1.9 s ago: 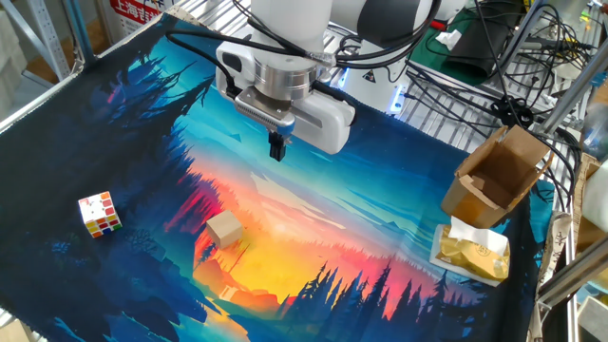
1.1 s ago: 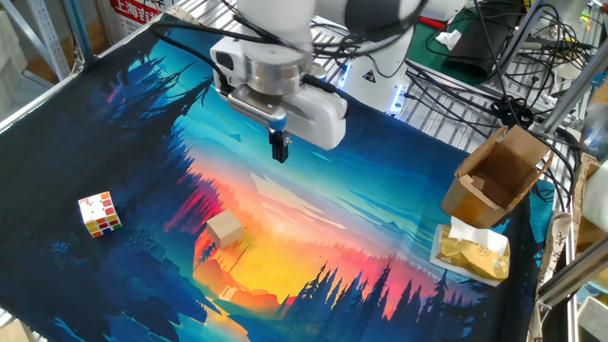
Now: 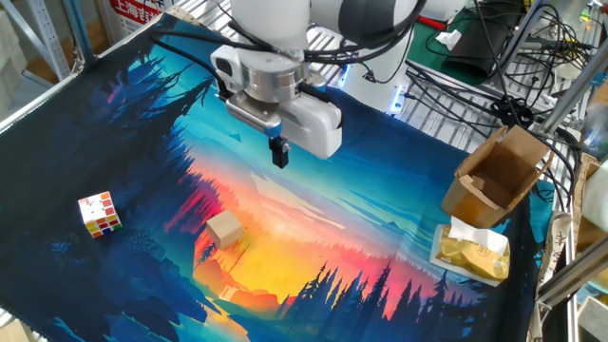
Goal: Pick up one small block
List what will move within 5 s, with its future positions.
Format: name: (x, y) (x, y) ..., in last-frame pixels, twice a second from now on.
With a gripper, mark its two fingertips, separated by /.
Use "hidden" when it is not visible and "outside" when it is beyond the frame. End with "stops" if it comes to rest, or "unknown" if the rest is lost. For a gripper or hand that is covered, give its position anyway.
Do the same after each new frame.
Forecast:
gripper: (281, 164)/(281, 164) (275, 177)/(275, 177) (261, 187)/(261, 187) (242, 205)/(242, 205) (224, 214)/(224, 214) (224, 214)/(224, 214) (225, 213)/(225, 213) (225, 213)/(225, 213) (226, 218)/(226, 218) (224, 236)/(224, 236) (224, 241)/(224, 241)

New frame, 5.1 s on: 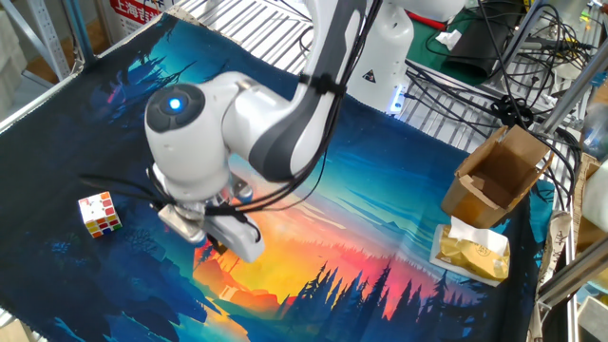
gripper: (222, 248)/(222, 248) (221, 260)/(221, 260) (219, 261)/(219, 261) (213, 267)/(213, 267) (213, 267)/(213, 267) (213, 267)/(213, 267) (213, 266)/(213, 266) (212, 269)/(212, 269) (212, 269)/(212, 269) (212, 268)/(212, 268) (224, 262)/(224, 262)

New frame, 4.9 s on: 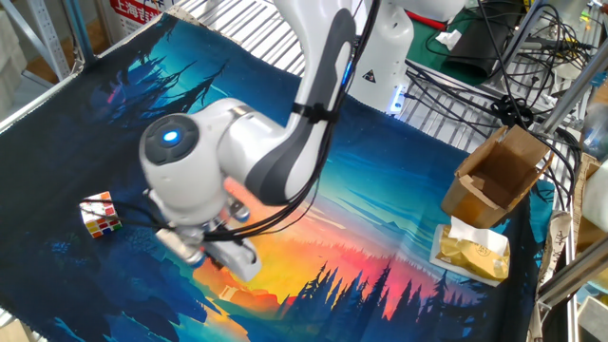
gripper: (218, 266)/(218, 266) (231, 249)/(231, 249) (231, 245)/(231, 245) (222, 232)/(222, 232) (222, 231)/(222, 231) (222, 230)/(222, 230) (222, 230)/(222, 230) (222, 230)/(222, 230) (222, 230)/(222, 230) (206, 220)/(239, 243) (207, 223)/(240, 246)

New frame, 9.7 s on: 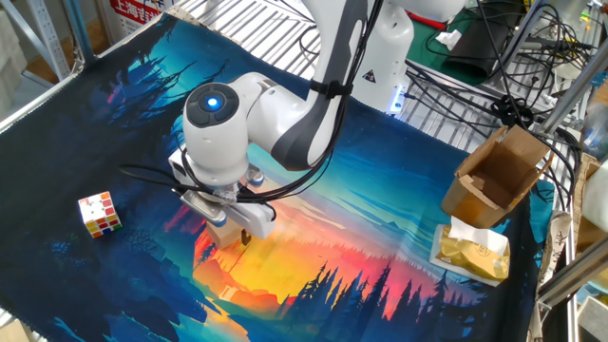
small wooden block: (224, 229) (225, 230) (226, 231) (227, 231) (229, 225) (238, 217) (252, 211) (262, 210) (268, 209) (274, 209) (277, 209)
gripper: (213, 219)/(246, 241) (214, 219)/(246, 241) (214, 219)/(246, 241) (221, 224)/(237, 236) (224, 216)/(240, 229) (233, 206)/(249, 219) (243, 201)/(259, 215) (261, 198)/(277, 214) (268, 198)/(284, 213) stops

